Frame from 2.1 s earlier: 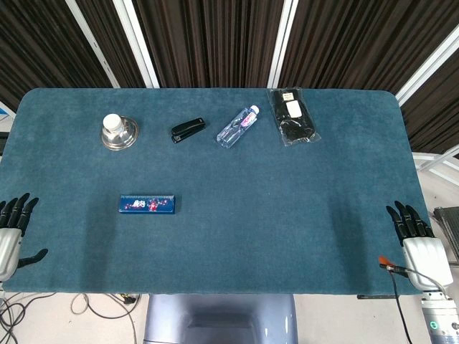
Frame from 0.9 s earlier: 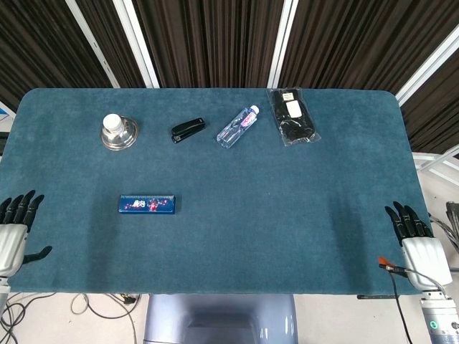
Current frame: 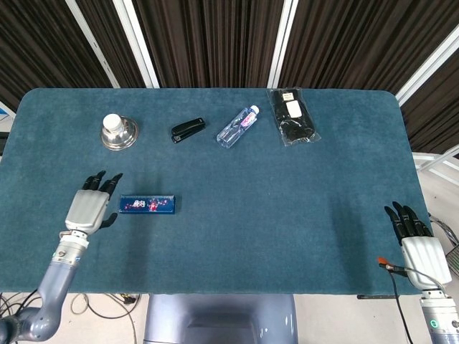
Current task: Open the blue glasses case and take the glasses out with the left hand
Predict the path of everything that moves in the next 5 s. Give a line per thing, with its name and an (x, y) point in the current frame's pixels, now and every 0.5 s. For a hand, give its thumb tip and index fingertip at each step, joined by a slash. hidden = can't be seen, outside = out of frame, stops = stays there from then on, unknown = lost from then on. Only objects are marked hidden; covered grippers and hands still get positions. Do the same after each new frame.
left robot hand: (116, 214)/(122, 173) (129, 214)/(136, 178) (138, 213)/(145, 179) (143, 213)/(150, 181) (143, 213)/(151, 182) (143, 213)/(151, 183) (143, 210)/(151, 181) (143, 204)/(151, 178) (145, 200)/(152, 174) (146, 192)/(152, 164) (142, 183)/(147, 153)

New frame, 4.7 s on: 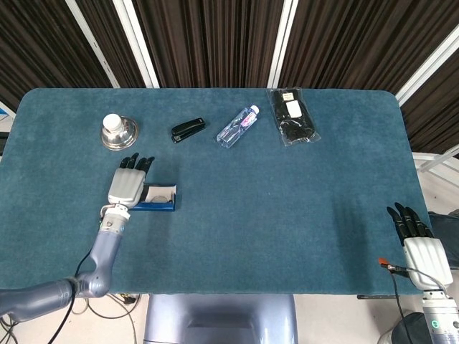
blue glasses case: (148, 198) (148, 195) (149, 192) (150, 190) (150, 190) (148, 190) (144, 198) (141, 208) (148, 217) (153, 221) (156, 224)
thin-framed glasses: (149, 201) (149, 201) (149, 201) (149, 201) (149, 201) (148, 202) (148, 206) (152, 211) (159, 214) (163, 216) (167, 217)
left robot hand: (147, 186)/(153, 158) (138, 182)/(143, 150) (123, 200)/(132, 168) (111, 216)/(123, 184) (113, 223)/(125, 192) (112, 229)/(124, 200) (115, 242)/(128, 215) (129, 253)/(144, 227) (146, 255)/(163, 229) (159, 251)/(173, 227) (165, 246)/(182, 214)
human hand: outside outside outside outside outside (448, 194)/(437, 201) (440, 196)/(432, 203) (432, 197)/(426, 203) stops

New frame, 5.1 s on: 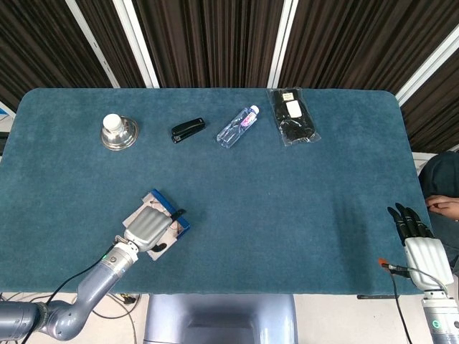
blue glasses case: (156, 225) (156, 225) (156, 225) (162, 222) (164, 219) (164, 218) (164, 218) (164, 218) (164, 218) (165, 214) (163, 206)
thin-framed glasses: (167, 217) (167, 217) (167, 217) (169, 211) (168, 206) (168, 205) (168, 205) (168, 205) (168, 205) (169, 202) (166, 194)
left robot hand: (166, 245)/(184, 211) (171, 226)/(186, 193) (178, 226)/(194, 193) (182, 216)/(197, 188) (181, 207)/(193, 178) (172, 204)/(182, 179) (166, 201)/(174, 178) (171, 201)/(179, 180) (171, 201)/(177, 182) (171, 198)/(179, 179) (169, 192)/(177, 173)

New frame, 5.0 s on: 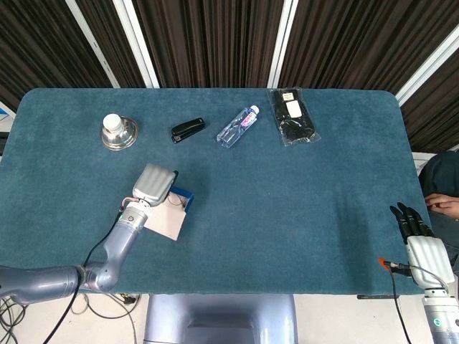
blue glasses case: (163, 206) (161, 198) (158, 198) (156, 197) (155, 193) (159, 188) stops
thin-framed glasses: (166, 194) (164, 188) (161, 194) (156, 217) (155, 226) stops
left robot hand: (169, 192)/(177, 173) (171, 188)/(179, 171) (168, 190)/(176, 172) (165, 188)/(173, 170) (162, 182)/(169, 161) (152, 179)/(158, 154) (156, 201)/(163, 175) (143, 228)/(151, 205) (147, 230)/(154, 210) (154, 227)/(160, 209) (156, 226)/(161, 210)

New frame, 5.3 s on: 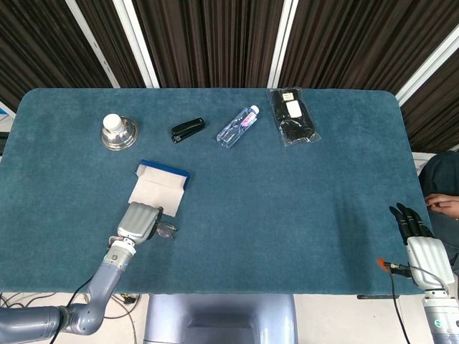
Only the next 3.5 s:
thin-framed glasses: (155, 226) (155, 226) (157, 226) (167, 223) (183, 221) (197, 217) (205, 215) (208, 214)
left robot hand: (156, 225)/(162, 210) (156, 224)/(161, 211) (158, 223)/(162, 211) (168, 220)/(170, 209) (182, 219)/(184, 206) (197, 216)/(198, 203) (203, 215)/(205, 199) (203, 218)/(205, 192)

